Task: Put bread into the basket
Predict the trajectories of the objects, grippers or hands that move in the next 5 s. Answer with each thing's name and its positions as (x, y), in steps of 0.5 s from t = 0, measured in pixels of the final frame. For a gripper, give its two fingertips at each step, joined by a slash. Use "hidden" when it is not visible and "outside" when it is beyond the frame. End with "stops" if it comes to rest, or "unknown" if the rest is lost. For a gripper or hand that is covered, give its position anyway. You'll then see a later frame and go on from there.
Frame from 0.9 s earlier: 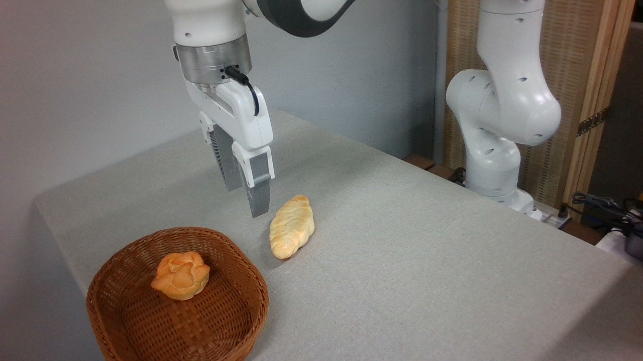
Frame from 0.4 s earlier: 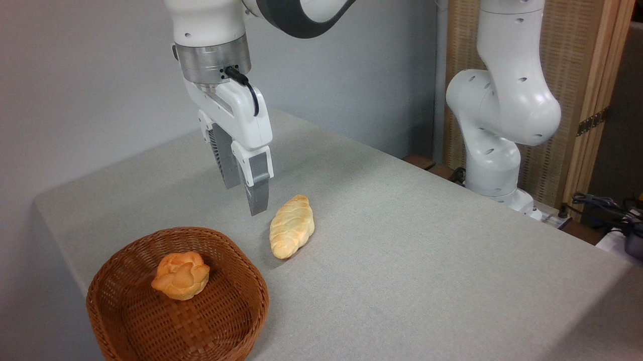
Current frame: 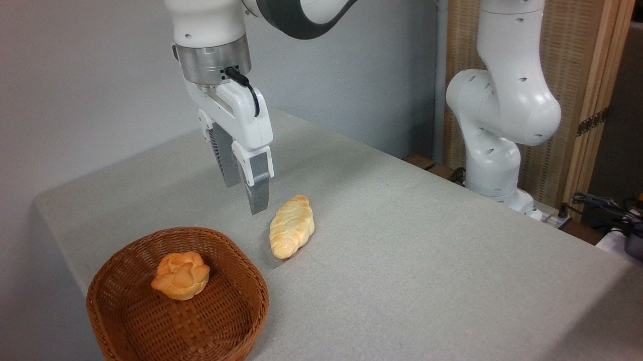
long pale braided bread: (291, 227) (291, 227) (291, 227) (291, 227) (291, 227) (299, 223) (308, 220) (313, 217) (313, 215) (313, 215) (297, 207)
white gripper with gray fingers: (233, 186)/(259, 212) (233, 186)/(259, 212) (233, 186)/(259, 212) (250, 191)/(279, 215) (267, 197)/(299, 218) (276, 207)/(310, 225) (284, 218)/(320, 233) (290, 224)/(326, 237) (291, 222)/(321, 234) (291, 219)/(311, 230) (274, 207)/(291, 220)

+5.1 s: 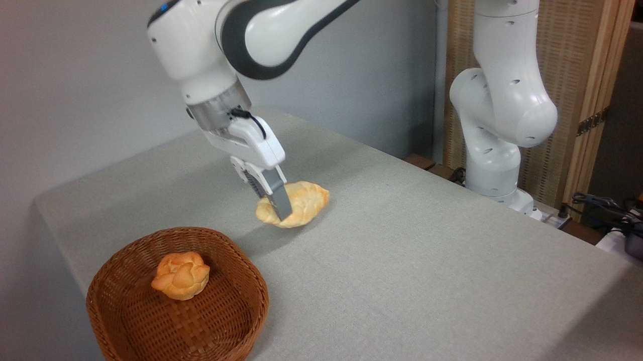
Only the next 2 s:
long pale braided bread: (292, 205) (227, 202) (169, 215) (158, 309) (158, 309)
white gripper with gray fingers: (270, 205)/(286, 218) (205, 200)/(222, 215) (145, 210)/(163, 230) (134, 209)/(178, 239) (207, 207)/(243, 228)

